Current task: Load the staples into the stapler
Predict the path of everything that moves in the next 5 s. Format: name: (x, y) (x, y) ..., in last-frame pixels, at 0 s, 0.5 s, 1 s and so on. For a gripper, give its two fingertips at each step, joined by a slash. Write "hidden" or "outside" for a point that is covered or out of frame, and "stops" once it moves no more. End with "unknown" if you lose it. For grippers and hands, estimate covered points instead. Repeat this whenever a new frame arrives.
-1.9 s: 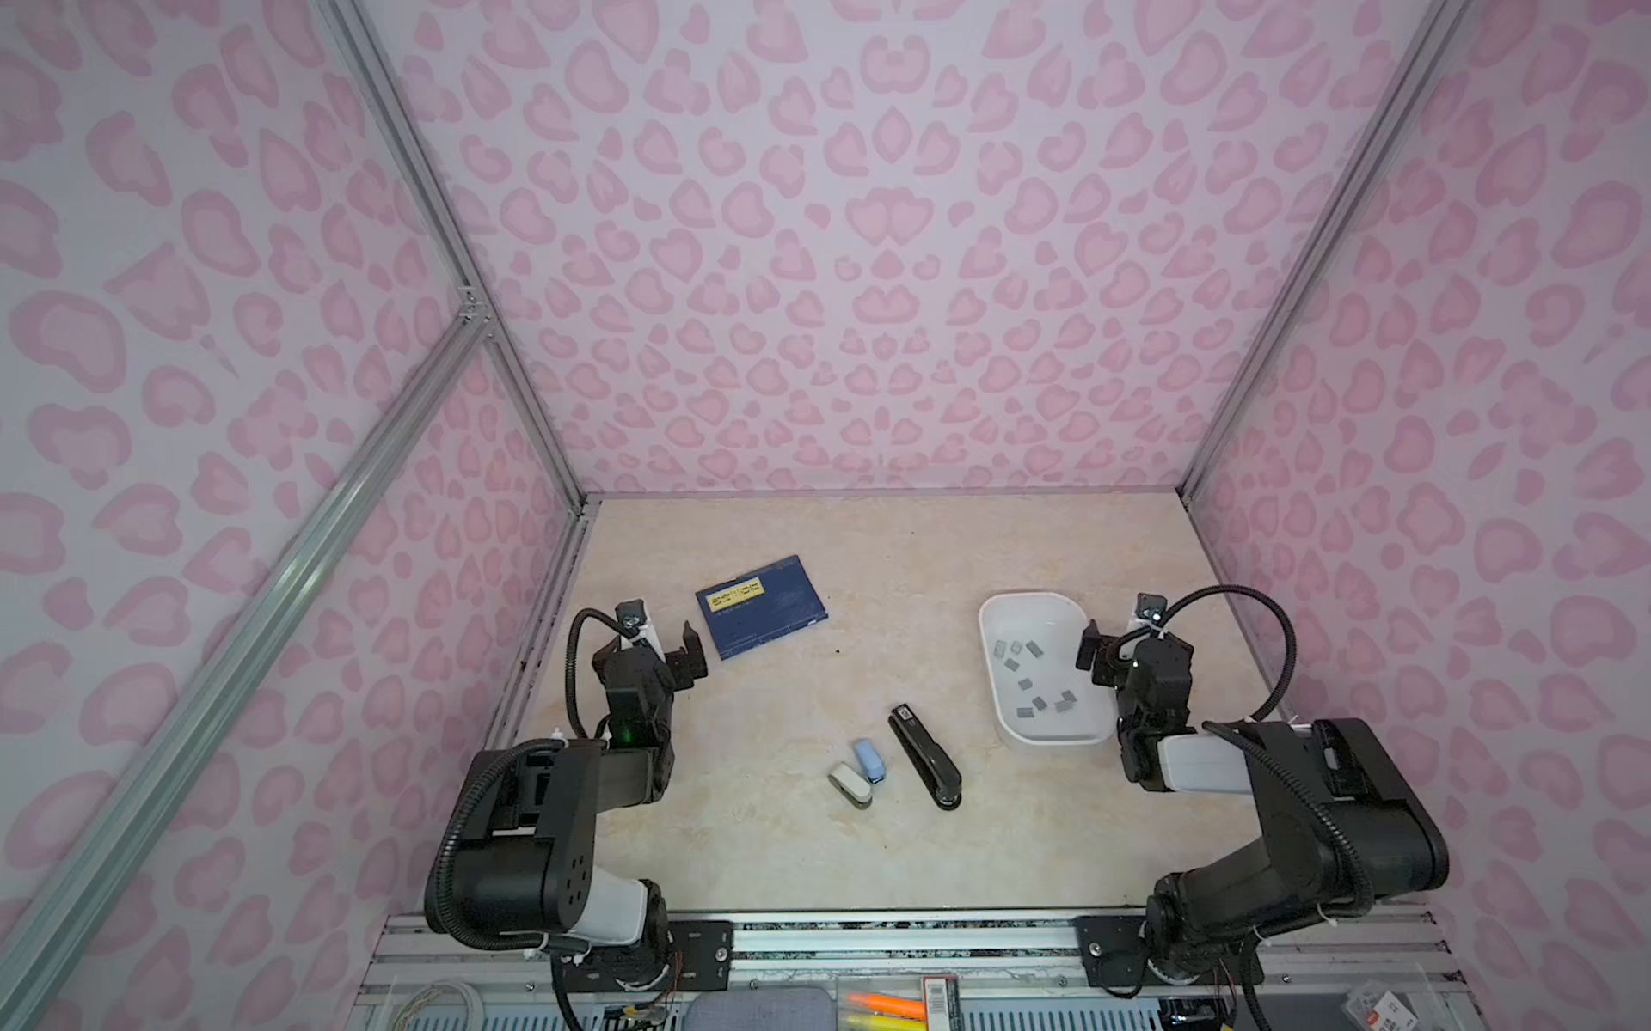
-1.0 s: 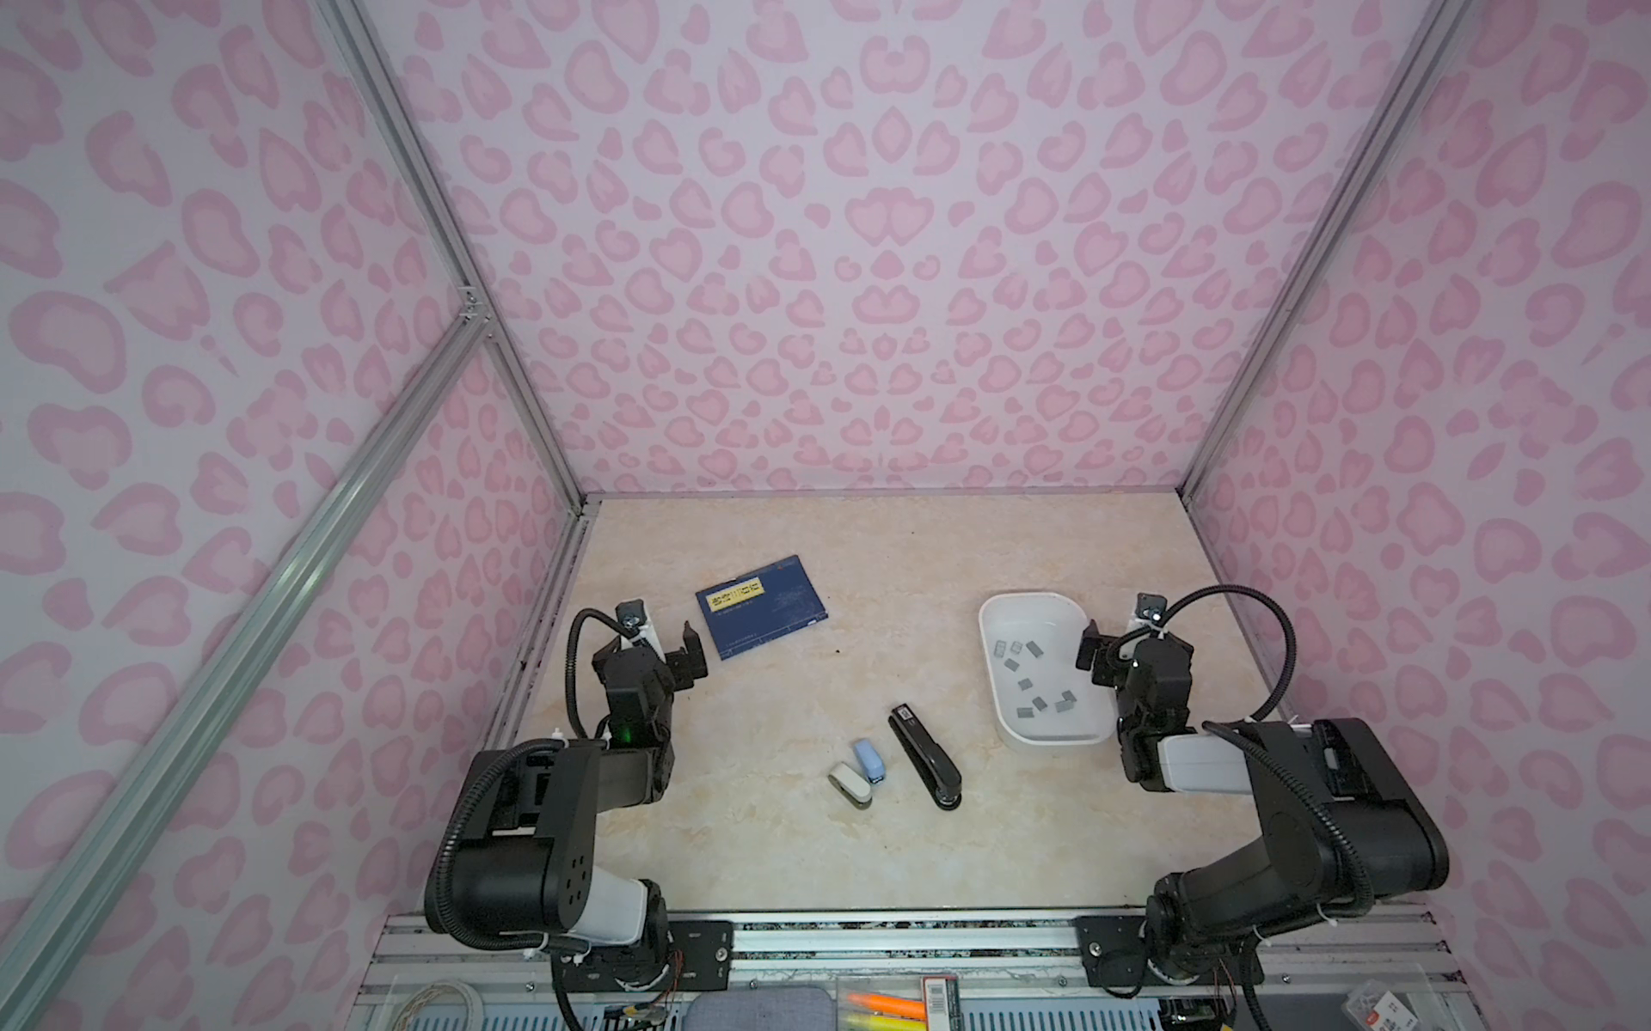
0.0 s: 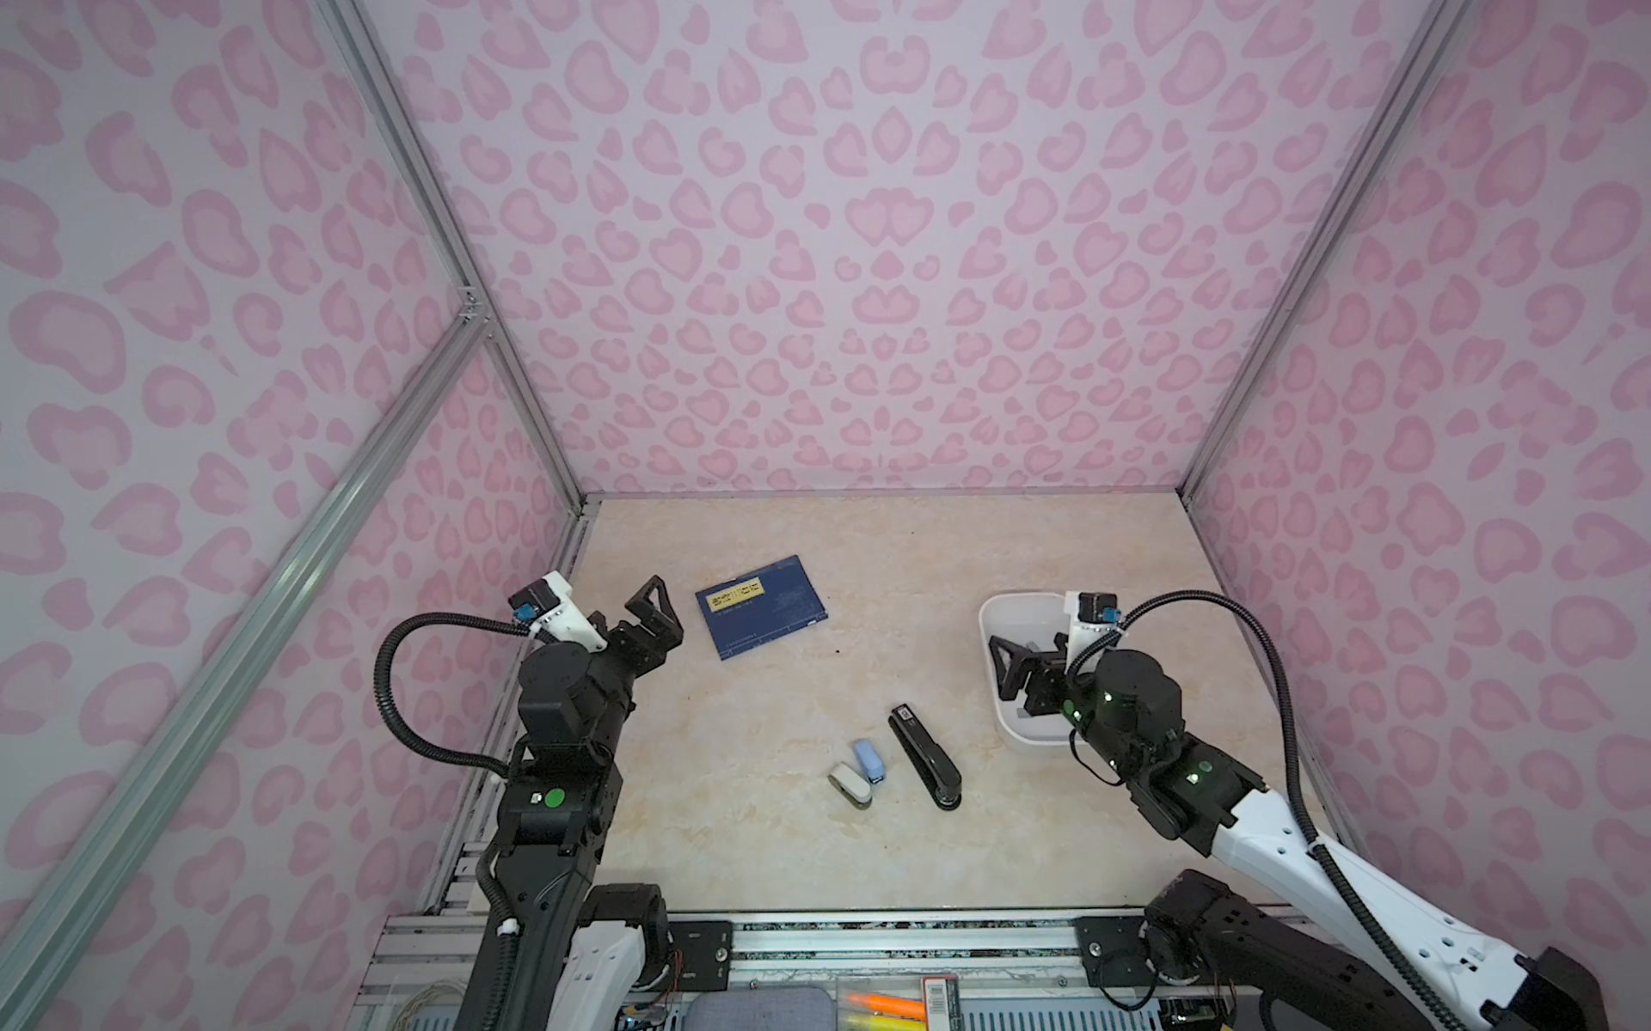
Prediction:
robot's left gripper: (601, 613)/(658, 580) (758, 634)/(817, 643) (914, 692)/(954, 738) (930, 715)/(955, 759) (919, 747)/(940, 797) (935, 737)/(950, 787) (945, 716)/(957, 759) (953, 716)/(962, 759) (957, 715)/(963, 744) (943, 712)/(950, 742) (936, 714)/(942, 738)
robot's right gripper: (994, 639)/(1053, 637) (960, 689)/(994, 686) (1021, 681)/(1048, 679) (999, 668)/(1031, 678) (1030, 670)/(1076, 684) (1035, 679)/(1084, 692) (1042, 676)/(1093, 692) stops

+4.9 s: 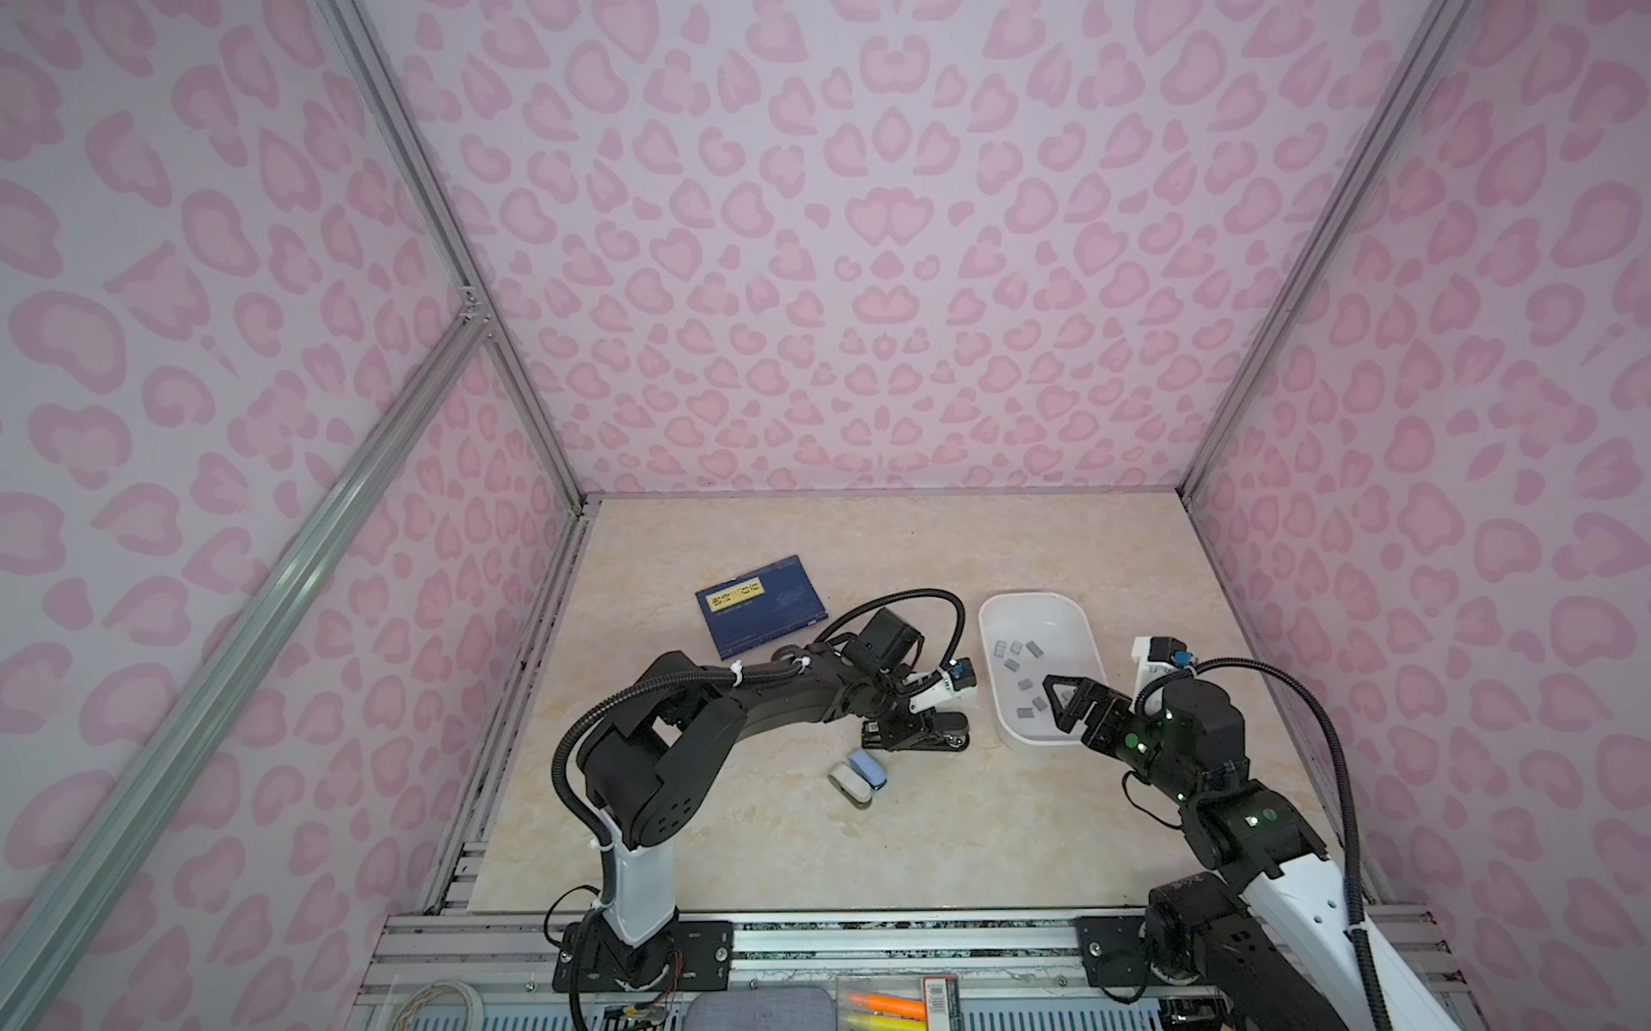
large black stapler: (916, 732) (926, 717) (936, 702) (941, 693) (939, 693) (939, 701) (941, 704) (943, 707) (942, 711) (933, 714) (908, 696)
robot's left gripper: (934, 714)/(941, 740) (944, 704)/(948, 720) (952, 674)/(956, 692) (957, 675)/(962, 694) (956, 675)/(961, 694) (972, 669)/(978, 694) (975, 675)/(980, 700) (966, 686)/(970, 703) (951, 678)/(956, 699) (934, 688)/(939, 709) (929, 654)/(933, 675)
robot's right gripper: (1047, 679)/(1095, 701) (1053, 682)/(1077, 693) (1032, 668)/(1050, 677) (986, 680)/(998, 685) (980, 674)/(981, 674) (974, 677)/(975, 678) (977, 682)/(979, 683) (977, 684)/(979, 685) (992, 688)/(994, 689) (1009, 680)/(1032, 688) (1029, 660)/(1056, 651)

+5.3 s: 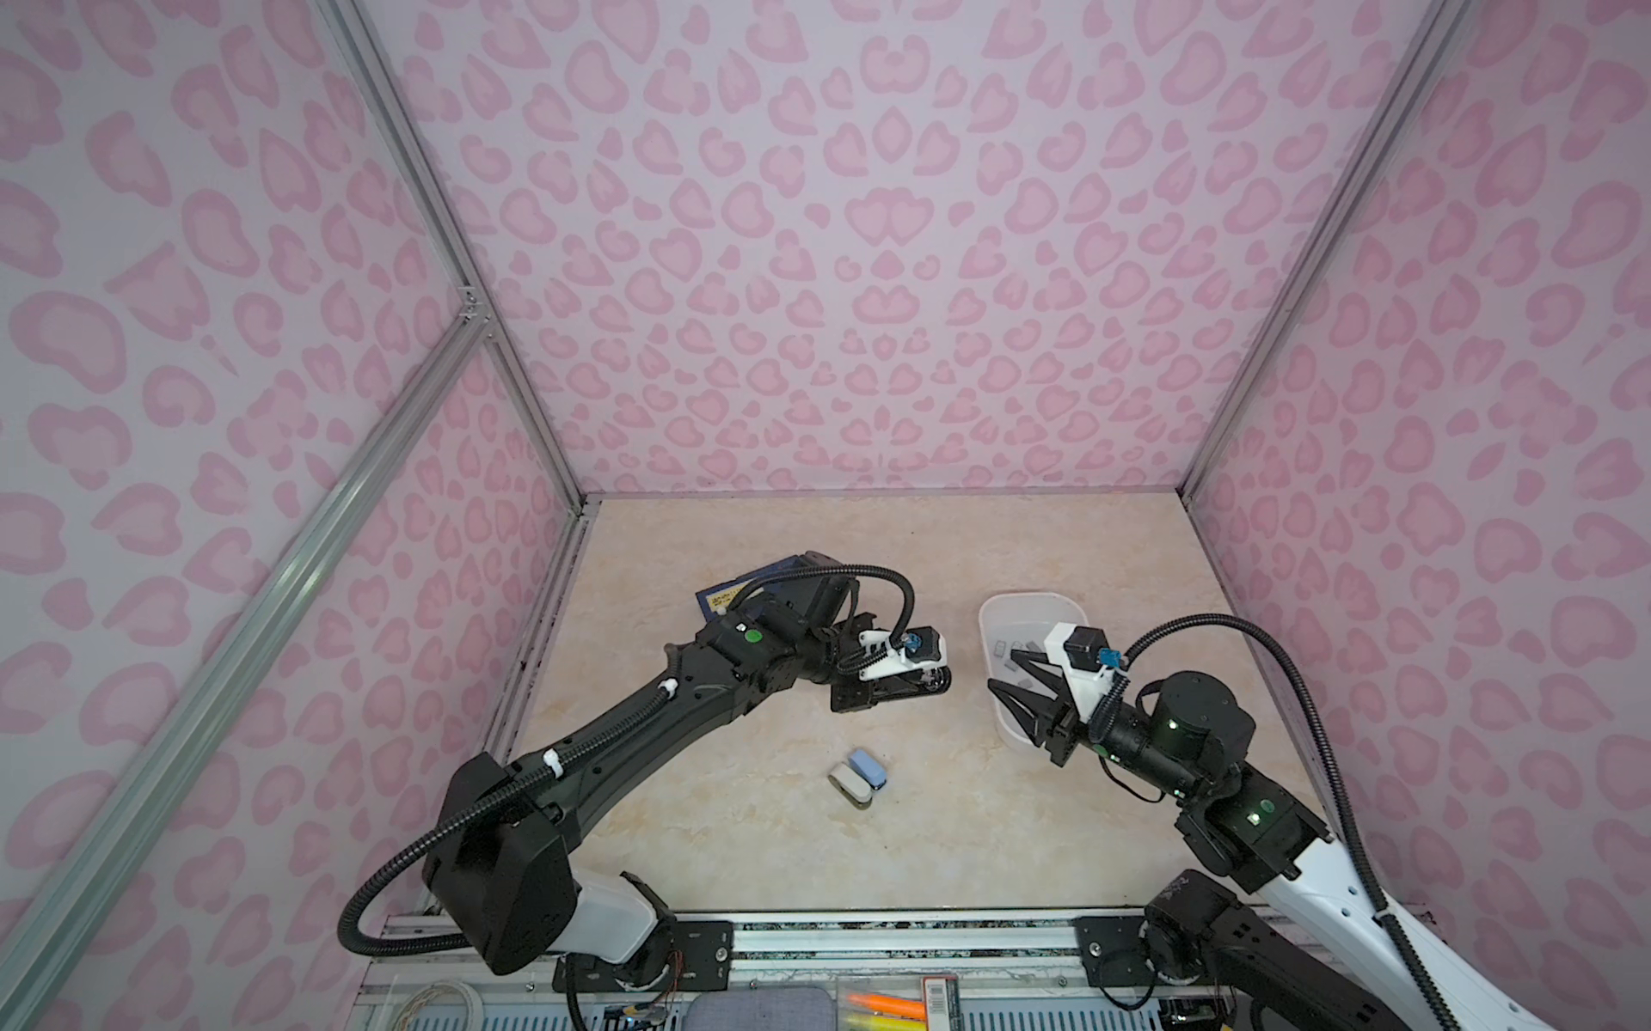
robot's left gripper: (913, 663)/(914, 685) (916, 681)/(912, 705) (915, 692)/(909, 715) (906, 693)/(901, 717) (902, 693)/(896, 718) (900, 693)/(894, 718) (897, 689)/(891, 714) (877, 655)/(874, 679) (852, 637)/(853, 660) (841, 629)/(845, 651) (840, 623)/(846, 644)
robot's right gripper: (989, 679)/(1009, 654) (940, 711)/(949, 683) (921, 712)/(927, 690) (923, 728)/(927, 710) (919, 732)/(923, 713) (908, 727)/(913, 709) (908, 719)/(911, 708) (927, 718)/(930, 708) (949, 718)/(953, 708) (957, 713)/(961, 703) (961, 707)/(965, 698)

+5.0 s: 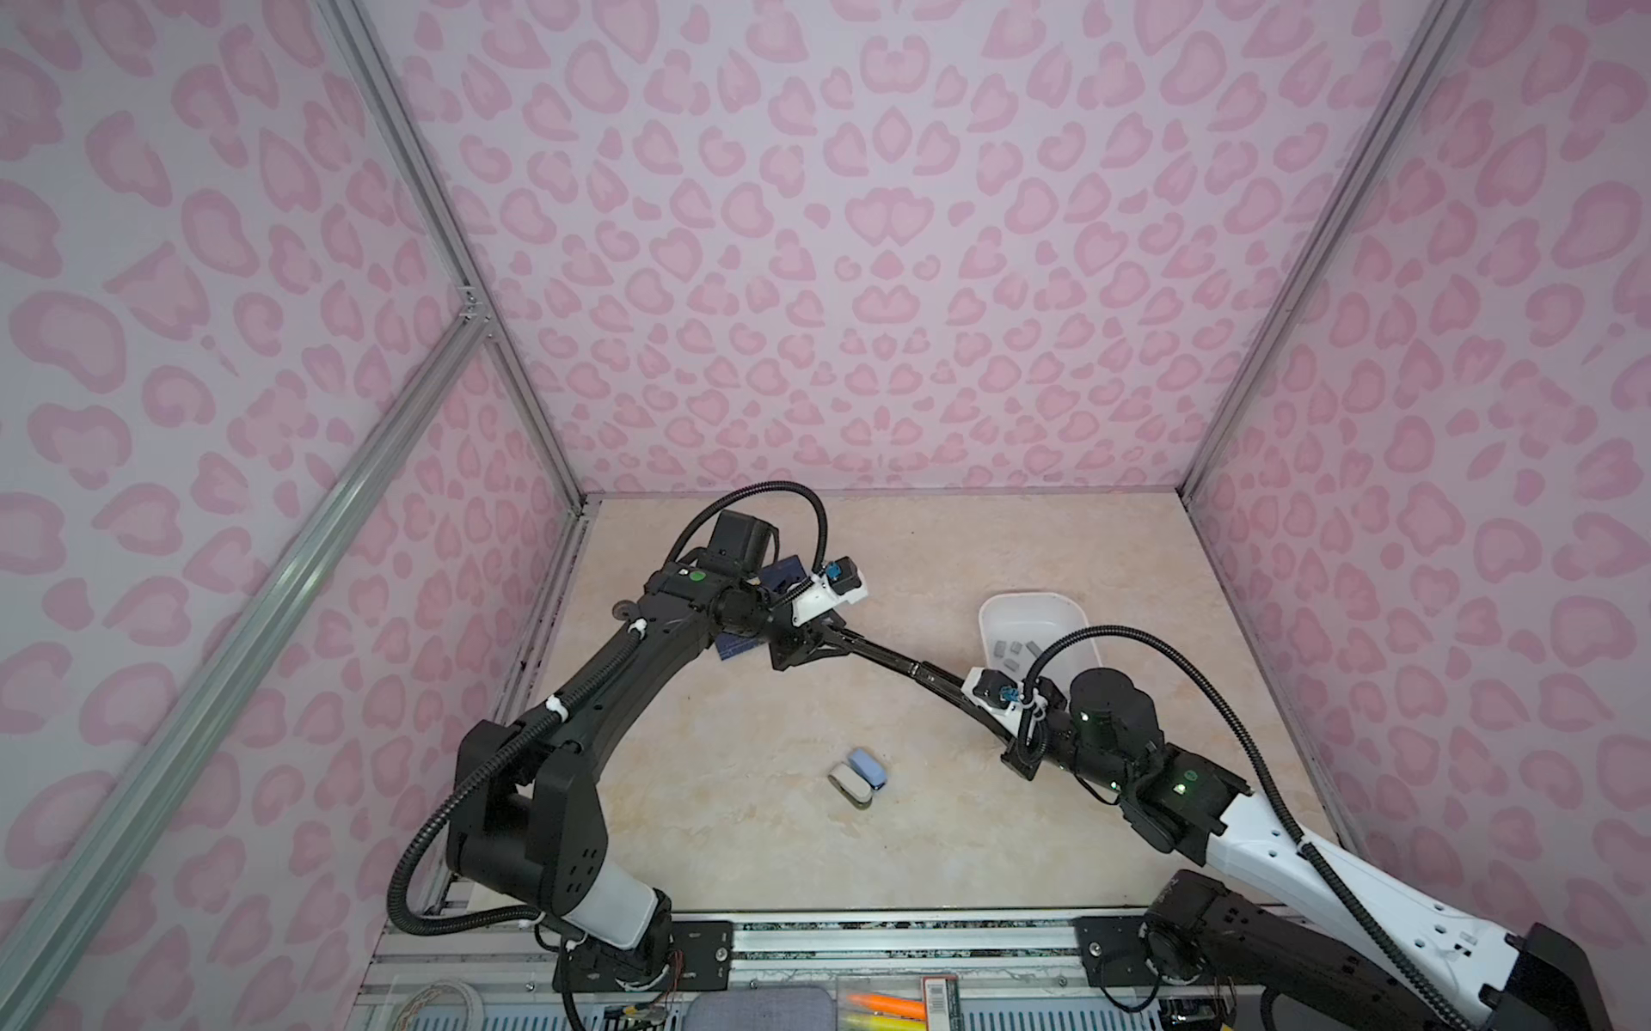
large black stapler: (918, 675) (921, 685) (926, 714) (917, 681) (909, 675) (902, 685) (908, 697) (911, 701) (911, 701) (911, 701) (899, 681)
robot's left gripper: (840, 623)/(846, 644) (838, 610)/(846, 633) (800, 557)/(815, 581) (784, 512)/(806, 530) (732, 526)/(777, 535) (734, 599)/(775, 604) (726, 656)/(769, 659) (793, 683)/(834, 698) stops
robot's right gripper: (961, 707)/(965, 698) (965, 705)/(970, 696) (956, 720)/(961, 711) (947, 690)/(954, 684) (934, 697)/(941, 692) (930, 720)/(939, 715) (927, 741)/(946, 729) (945, 732)/(979, 712) (888, 797)/(912, 767) (883, 785)/(907, 762) (873, 755)/(894, 736)

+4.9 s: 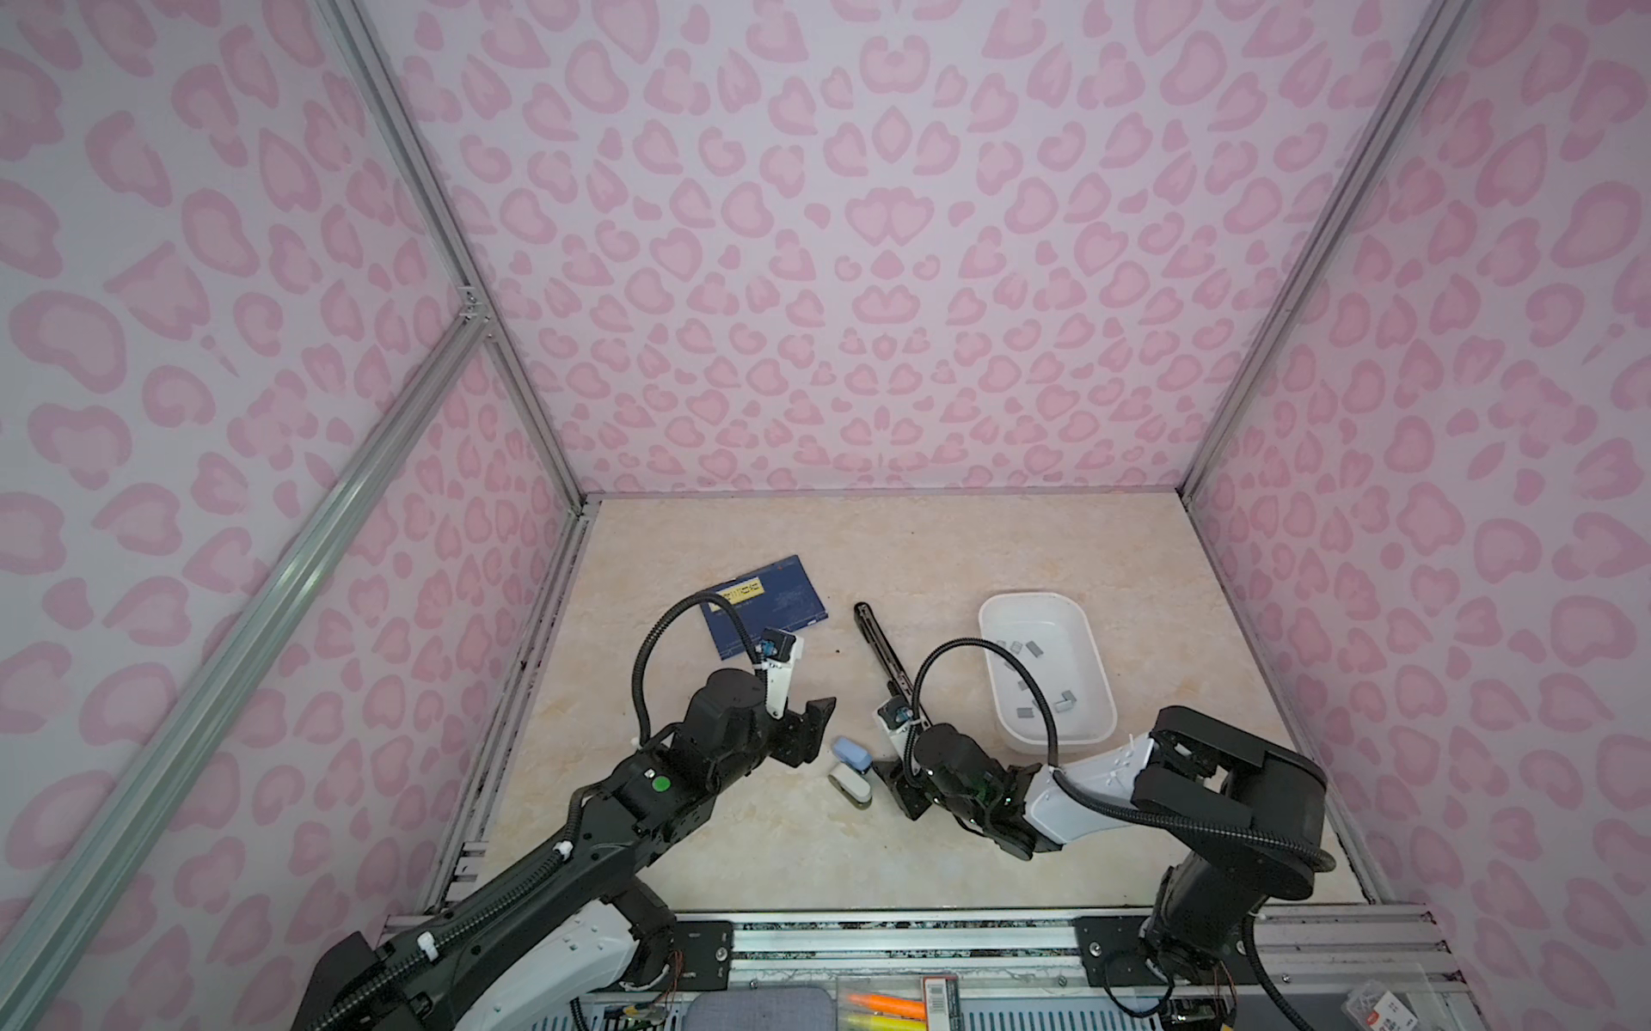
light blue mini stapler: (854, 755) (849, 753) (850, 750) (853, 740) (851, 740) hidden hidden hidden (880, 711) (887, 718) (893, 722)
robot's left gripper: (788, 683)/(833, 702) (790, 683)/(834, 702) (787, 680)/(832, 699) (787, 686)/(832, 706) (818, 708)/(856, 731) (840, 714)/(871, 734) (850, 722)/(872, 738) (852, 727)/(866, 738) (866, 705)/(878, 715) (897, 717)/(907, 731) (896, 714)/(906, 729)
robot's right gripper: (874, 764)/(896, 745) (876, 758)/(898, 739) (862, 784)/(883, 763) (863, 749)/(881, 736) (874, 745)/(893, 730) (894, 736)/(917, 721) (906, 739)/(930, 725) (908, 739)/(931, 726) (917, 719)/(931, 714) (913, 715)/(926, 709) (906, 711)/(914, 708)

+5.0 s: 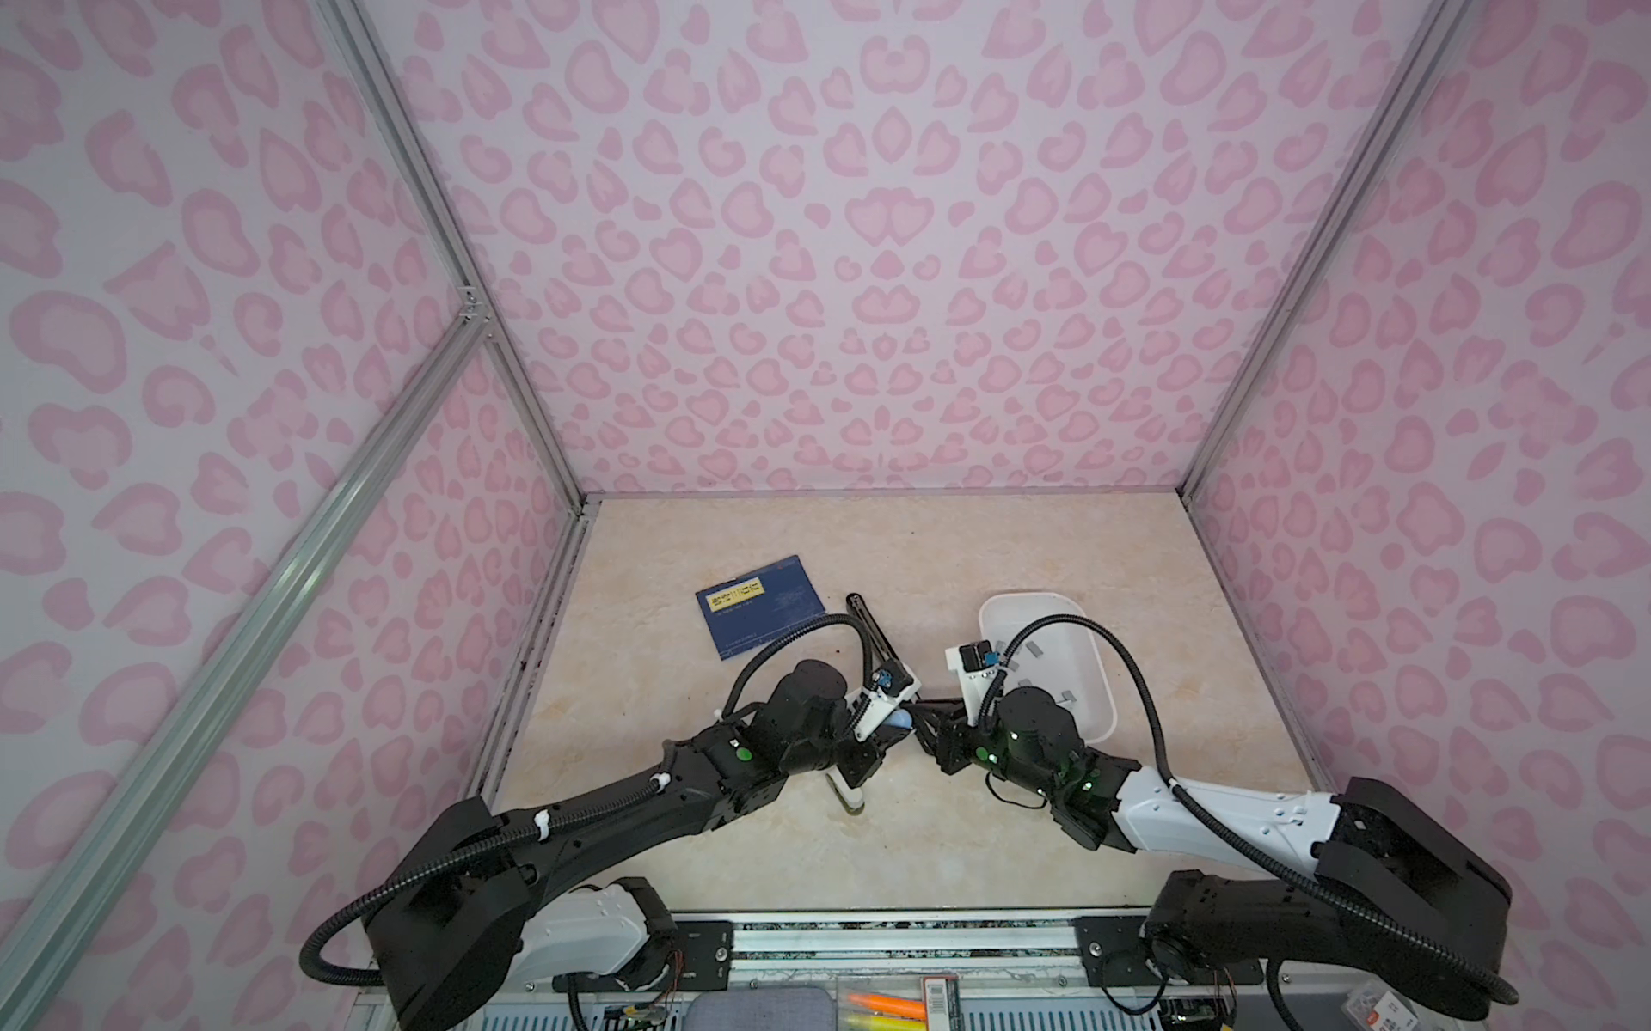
light blue mini stapler: (893, 722) (905, 699) (900, 704) (906, 723) (912, 743) (910, 752) (894, 742) (878, 733) hidden hidden hidden
robot's left gripper: (896, 714)/(906, 729) (912, 691)/(922, 705) (906, 697)/(917, 712) (913, 723)/(918, 743) (932, 742)/(933, 764) (933, 751)/(932, 773) (926, 738)/(928, 767) (866, 687)/(888, 728) (744, 704)/(785, 717) (727, 707)/(772, 719) (730, 709)/(777, 722)
robot's right gripper: (906, 711)/(914, 708) (906, 733)/(914, 730) (907, 740)/(927, 726) (905, 780)/(924, 736) (892, 784)/(904, 736) (887, 776)/(891, 753) (892, 770)/(894, 755) (871, 758)/(878, 748) (861, 763)/(871, 755) (888, 749)/(898, 743) (881, 746)/(905, 731)

